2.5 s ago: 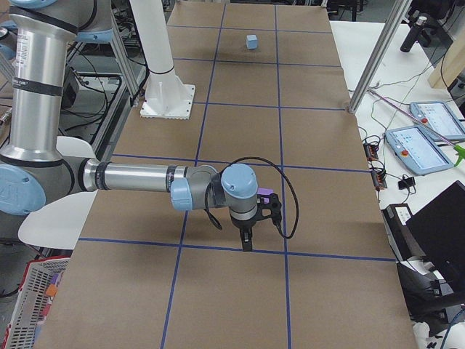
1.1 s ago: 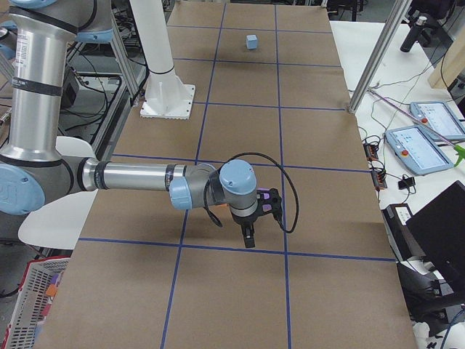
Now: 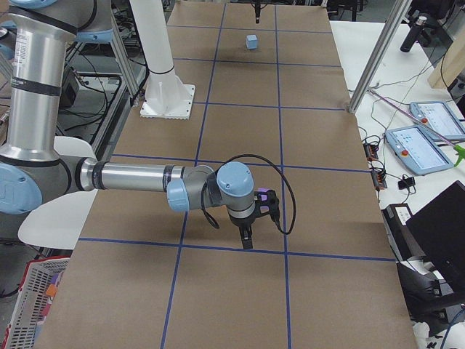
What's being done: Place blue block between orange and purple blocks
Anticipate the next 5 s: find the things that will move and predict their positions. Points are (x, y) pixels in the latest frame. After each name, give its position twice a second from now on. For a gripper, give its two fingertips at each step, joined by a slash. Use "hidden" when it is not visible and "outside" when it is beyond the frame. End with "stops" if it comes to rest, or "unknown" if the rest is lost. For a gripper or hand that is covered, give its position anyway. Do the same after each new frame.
light blue block: (251, 42) (251, 42) (251, 42) (253, 42) (255, 43) (258, 44) (262, 67) (263, 87) (256, 96) (253, 100) (253, 100)
left gripper: (248, 249)/(248, 245) (248, 248)/(248, 244) (248, 247)/(248, 244) (248, 247)/(248, 244) (248, 247)/(248, 244) (248, 247)/(248, 244) (248, 248)/(248, 244) (248, 248)/(248, 244) (253, 244)/(253, 240) (262, 227)/(262, 224) (276, 196)/(276, 193)
right gripper: (257, 23)/(257, 20) (255, 31)/(255, 28) (254, 40)/(254, 36) (254, 44)/(254, 39) (256, 45)/(256, 40) (258, 46)/(258, 41) (262, 70)/(262, 64) (263, 91)/(263, 84) (257, 99)/(257, 93) (262, 90)/(262, 85) (278, 63)/(278, 59)

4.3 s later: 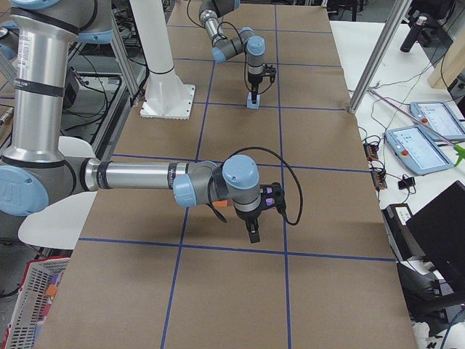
light blue block: (253, 100) (253, 100) (253, 100) hidden hidden hidden (253, 100) (253, 101) (254, 101) (260, 115) (266, 132)
left gripper: (255, 242)/(255, 238) (269, 211)/(269, 208) (279, 174)/(279, 171) (273, 124)/(273, 121) (265, 115)/(265, 112) (258, 106)/(258, 102) (252, 101)/(252, 97) (251, 104)/(251, 98) (251, 106)/(252, 99) (258, 120)/(259, 113) (264, 137)/(265, 129)
right gripper: (254, 103)/(254, 97) (270, 76)/(270, 72) (285, 48)/(285, 45) (291, 21)/(291, 18) outside outside outside outside outside outside outside

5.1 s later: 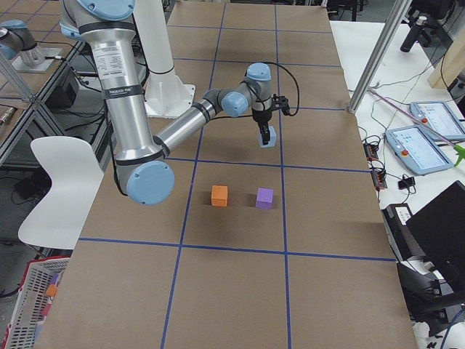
light blue block: (267, 137) (256, 172) (250, 187) (248, 189) (246, 190) (245, 192) (244, 194) (243, 195) hidden hidden hidden
left gripper: (266, 142)/(267, 134) (253, 179)/(255, 170) (246, 195)/(248, 186) (243, 197)/(246, 187) (240, 199)/(243, 189) (239, 201)/(242, 190) (238, 202)/(240, 192) (238, 204)/(239, 194) (239, 215)/(240, 207) (240, 228)/(241, 222) (242, 239)/(242, 236)

